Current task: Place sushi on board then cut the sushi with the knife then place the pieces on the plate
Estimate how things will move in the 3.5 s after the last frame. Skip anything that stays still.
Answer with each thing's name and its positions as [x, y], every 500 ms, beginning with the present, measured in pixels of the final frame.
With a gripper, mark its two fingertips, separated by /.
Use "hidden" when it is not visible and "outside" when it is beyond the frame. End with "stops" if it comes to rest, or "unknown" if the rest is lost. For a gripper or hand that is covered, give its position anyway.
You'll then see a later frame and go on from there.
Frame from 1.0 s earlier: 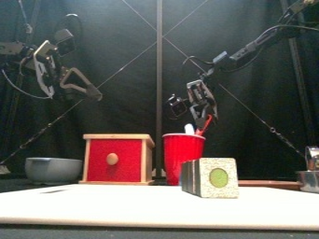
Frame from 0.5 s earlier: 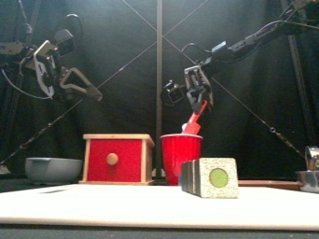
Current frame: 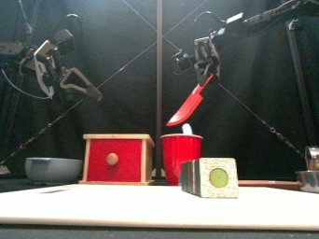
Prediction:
red plastic knife: [189, 104] [185, 82] [190, 84] [187, 89] [182, 92] [180, 97] [181, 102] [181, 104]
left gripper: [101, 96]/[99, 99] [104, 86]/[102, 89] [110, 70]/[109, 73] [119, 52]/[118, 58] [128, 59]/[129, 77] [139, 89]/[138, 110] [148, 106]/[146, 123] [151, 109]/[149, 124]
right gripper: [201, 84]/[205, 84] [206, 64]/[210, 66] [217, 70]/[220, 72] [220, 78]/[223, 80] [217, 81]/[220, 83] [217, 84]/[220, 87] [218, 88]/[221, 90] [218, 90]/[221, 92]

